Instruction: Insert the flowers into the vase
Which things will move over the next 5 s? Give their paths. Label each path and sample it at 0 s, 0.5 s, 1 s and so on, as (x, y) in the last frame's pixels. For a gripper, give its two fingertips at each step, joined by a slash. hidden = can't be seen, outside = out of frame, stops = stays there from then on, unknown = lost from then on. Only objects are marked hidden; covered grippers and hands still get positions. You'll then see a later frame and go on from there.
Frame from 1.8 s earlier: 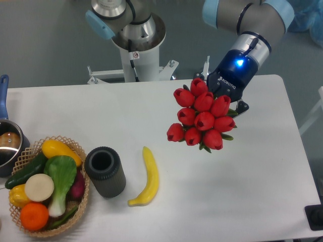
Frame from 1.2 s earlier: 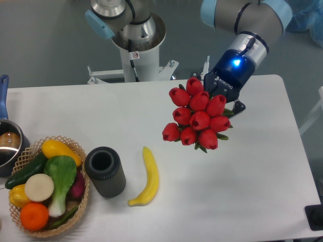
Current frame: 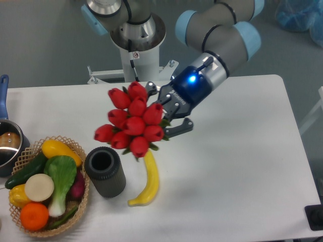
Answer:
red tulip bouquet: (133, 122) (92, 117) (72, 111) (73, 109) (78, 109) (83, 114) (88, 127) (92, 134) (94, 137) (96, 141) (98, 145)
gripper: (139, 141)/(128, 129) (98, 140)/(89, 126) (80, 137)/(73, 122) (76, 134)/(70, 119) (80, 136)/(74, 122) (85, 140)/(79, 126) (90, 150)/(83, 136) (92, 154)/(86, 140) (95, 156)/(89, 142) (96, 158)/(89, 144) (98, 163)/(92, 150)

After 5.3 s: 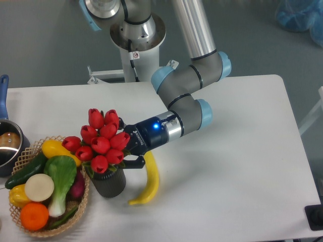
red tulip bouquet: (99, 147) (100, 147) (101, 148) (102, 148) (104, 149) (103, 149) (101, 150) (100, 154) (98, 154) (94, 156) (91, 157)
gripper: (99, 164)/(92, 151) (100, 165)/(93, 151) (102, 166)/(93, 150) (104, 168)/(93, 148) (105, 169)/(93, 147) (104, 169)/(92, 147) (108, 171)/(93, 143) (107, 174)/(91, 144) (106, 174)/(91, 145) (108, 172)/(93, 144) (124, 173)/(108, 147)

